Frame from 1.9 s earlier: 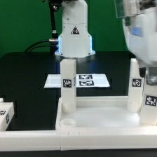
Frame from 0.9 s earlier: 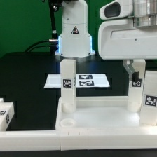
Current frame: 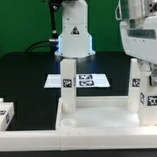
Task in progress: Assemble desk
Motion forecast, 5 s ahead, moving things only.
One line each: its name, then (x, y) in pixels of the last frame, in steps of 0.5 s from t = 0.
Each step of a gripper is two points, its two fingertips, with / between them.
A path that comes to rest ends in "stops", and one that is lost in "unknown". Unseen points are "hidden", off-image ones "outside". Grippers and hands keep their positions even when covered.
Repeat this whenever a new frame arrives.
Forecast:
white tabletop: (108, 118) (108, 118) (108, 118) (108, 118) (108, 118) (107, 118) (104, 116) (99, 104) (97, 111) (96, 114) (96, 114)
white table leg: (68, 86) (68, 86) (68, 86) (68, 86) (68, 86) (68, 86) (68, 84) (76, 64) (69, 76) (66, 81) (66, 81)
white table leg: (136, 85) (136, 85) (136, 85) (136, 85) (136, 85) (136, 85) (135, 85) (140, 84) (134, 84) (132, 84) (132, 84)
white table leg: (149, 99) (149, 99) (150, 99) (150, 99) (150, 99) (148, 99) (145, 98) (146, 99) (139, 98) (135, 98) (135, 98)
gripper: (149, 81)/(155, 84) (150, 80)/outside (142, 80)/outside (139, 84)/outside (145, 84)/outside (146, 83)/outside (146, 83)/(152, 86) outside outside (156, 63)/outside (153, 62)/(155, 65)

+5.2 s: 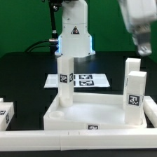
gripper: (136, 51)/(139, 51) (124, 49)/(127, 48) (75, 57)/(85, 54) (64, 62)/(78, 59) (34, 75)/(45, 75) (9, 86)/(11, 90) (7, 87)/(9, 90) outside outside outside outside

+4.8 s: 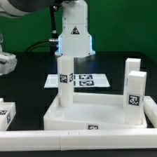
white table leg: (4, 117) (4, 117) (4, 117) (4, 117) (4, 117) (4, 117) (4, 117) (5, 115) (6, 112) (6, 112) (9, 107)
gripper: outside (1, 96)/(8, 104) (1, 98)/(21, 105) (5, 101)/(35, 105) (5, 103)/(34, 107) (0, 106)/(28, 110) (1, 111)/(28, 116) (4, 106)/(30, 111) (6, 102)/(32, 107) (5, 103)/(29, 108) (3, 96)/(24, 102)

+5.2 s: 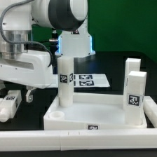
white tabletop: (96, 114) (99, 114) (99, 114) (99, 114) (99, 114) (97, 111) (94, 109) stops
white table leg: (66, 81) (68, 82) (68, 82) (68, 82) (68, 82) (71, 77) (74, 77) (76, 76) stops
white table leg: (132, 84) (134, 85) (134, 85) (134, 85) (134, 85) (136, 85) (135, 86) stops
white table leg: (135, 98) (139, 99) (139, 99) (139, 99) (139, 99) (133, 98) (125, 98) (121, 98) stops
white table leg: (10, 105) (11, 105) (11, 105) (11, 105) (12, 105) (28, 88) (27, 89) (19, 84) (23, 83) (25, 84) (33, 84)
gripper: (7, 95)/(27, 100) (1, 94)/(24, 99) (3, 93)/(24, 98) (4, 98)/(23, 104) (11, 100)/(22, 103) (29, 86)/(37, 89) (24, 86)/(34, 88) (13, 82)/(23, 83) (14, 83)/(23, 82) (21, 84)/(29, 82) (26, 85)/(32, 81)

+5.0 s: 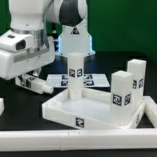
white table leg: (33, 84) (39, 83) (44, 82) (38, 82) (35, 84) stops
gripper: (26, 85)/(32, 81) (36, 85)/(39, 81) (38, 85)/(37, 81) (35, 84)/(31, 80) (35, 85)/(28, 80) (24, 81)/(16, 71) (19, 80)/(23, 69) (9, 77)/(27, 70) (8, 78)/(31, 73) (18, 79)/(38, 79) (23, 77)/(40, 80)

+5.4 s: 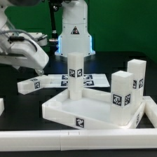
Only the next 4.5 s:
white table leg: (35, 84) (35, 83) (33, 83) (35, 83) (36, 81) (33, 71) (30, 60) (42, 65) (49, 70) (50, 72)
gripper: (24, 73)/(39, 75) (24, 79)/(38, 82) (25, 83)/(38, 86) (29, 83)/(40, 86) (31, 80)/(37, 81) (29, 69)/(36, 69) (23, 60)/(34, 58) (33, 63)/(44, 63) (40, 63)/(52, 64) (47, 66)/(59, 66)

